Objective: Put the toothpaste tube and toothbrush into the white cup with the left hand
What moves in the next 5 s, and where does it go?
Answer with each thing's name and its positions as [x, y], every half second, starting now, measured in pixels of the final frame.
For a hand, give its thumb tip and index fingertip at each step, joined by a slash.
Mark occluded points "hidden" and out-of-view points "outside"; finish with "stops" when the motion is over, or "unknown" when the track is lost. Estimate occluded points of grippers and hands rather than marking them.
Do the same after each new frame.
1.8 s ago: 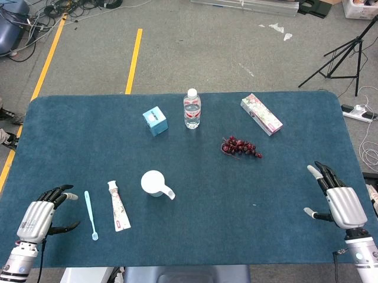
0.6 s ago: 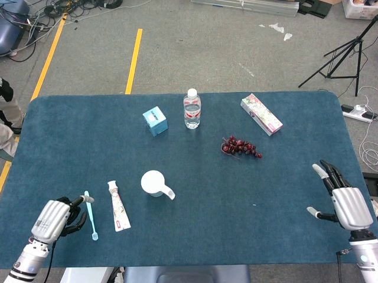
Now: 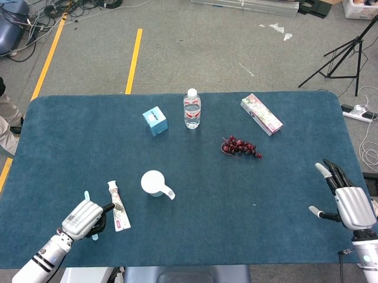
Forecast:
white toothpaste tube: [119, 208] [119, 208] [119, 208] [116, 208] [114, 208] [117, 208] [119, 208] [117, 208] [113, 209] [104, 211] [100, 213]
left robot hand: [105, 215]/[122, 209] [118, 211]/[133, 207] [117, 204]/[129, 200] [109, 200]/[118, 196] [106, 200]/[116, 197] [113, 201]/[122, 198] [116, 200]/[123, 198] [111, 200]/[118, 198] [104, 201]/[110, 198] [93, 203]/[97, 201] [86, 200]/[92, 196]

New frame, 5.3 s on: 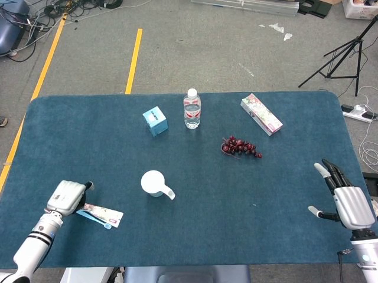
white toothpaste tube: [99, 213] [99, 213] [99, 213] [99, 213] [99, 213] [97, 214] [94, 215] [91, 215] [94, 210] [97, 199] [105, 177]
left robot hand: [85, 195]/[93, 189] [87, 206]/[92, 188] [86, 214]/[92, 196] [85, 215]/[90, 199] [83, 215]/[85, 203] [81, 216]/[81, 206] [79, 217]/[78, 207] [81, 218]/[79, 208] [89, 213]/[86, 202] [97, 200]/[93, 189] [105, 180]/[100, 169]

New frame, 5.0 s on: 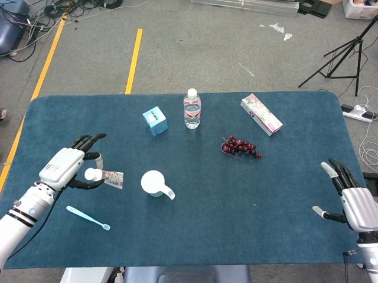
white toothpaste tube: [105, 177] [120, 174] [134, 174] [139, 176] [144, 177] [150, 179] [152, 181] [152, 182] [152, 181] [151, 180] [149, 180]
left robot hand: [105, 180]/[100, 169] [122, 177]/[117, 166] [135, 177]/[131, 166] [140, 177]/[137, 167] [145, 179]/[142, 168] [152, 180]/[149, 169] [155, 182]/[152, 171] [155, 184]/[153, 173] [154, 182]/[157, 170] [151, 180]/[159, 162] [146, 181]/[155, 154]
right robot hand: [312, 207]/[321, 163] [314, 208]/[324, 163] [315, 208]/[325, 163] [316, 208]/[326, 163] [317, 208]/[327, 163] [318, 208]/[330, 163] [318, 208]/[328, 163] stops

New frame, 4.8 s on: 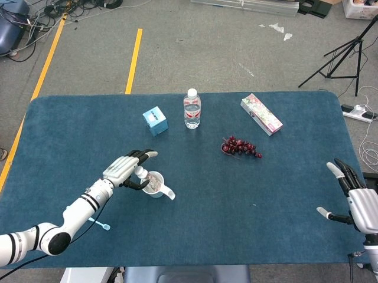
left robot hand: [149, 180]/[158, 154] [142, 182]/[151, 155] [110, 195]/[116, 159] [96, 210]/[100, 182] [94, 220]/[98, 206] [93, 221]/[96, 211] [90, 221]/[94, 214] [88, 221]/[91, 214] [86, 221]/[90, 214] stops
right robot hand: [317, 208]/[327, 163] [316, 208]/[326, 163] [315, 209]/[323, 164] [313, 208]/[321, 164] [312, 208]/[320, 164] stops

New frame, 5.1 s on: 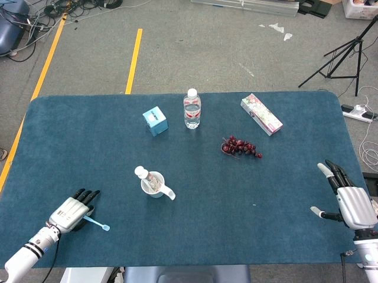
light blue toothbrush: [87, 218] [87, 218] [89, 219] [89, 216] [88, 206] [102, 192] [125, 170] [143, 163] [154, 162] [158, 167] [158, 171]
left robot hand: [87, 221]/[88, 216] [88, 221]/[88, 216] [89, 221]/[88, 216] [89, 218]/[87, 213] [89, 208]/[87, 203] [102, 196]/[102, 189] [125, 177]/[124, 170] [145, 167]/[145, 161] [155, 165]/[155, 159] [160, 169]/[160, 163] [160, 172]/[159, 166]
right robot hand: [311, 208]/[318, 164] [311, 208]/[318, 164] [311, 208]/[318, 164] [311, 208]/[318, 164] [311, 208]/[318, 164] [312, 208]/[320, 164] [314, 208]/[323, 163] [316, 207]/[326, 163] stops

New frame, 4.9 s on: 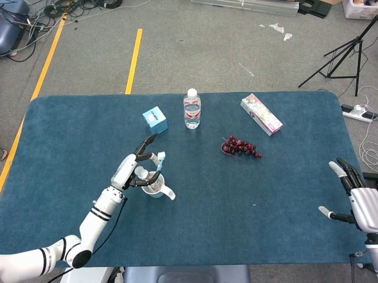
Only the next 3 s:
light blue toothbrush: [158, 170] [156, 175] [156, 176] [154, 178] [158, 182] [160, 178] [160, 176]
left robot hand: [160, 171]/[159, 165] [158, 175]/[157, 168] [158, 177]/[157, 171] [157, 178]/[159, 173] [157, 180]/[161, 174] [151, 182]/[157, 173] [125, 185]/[131, 160]

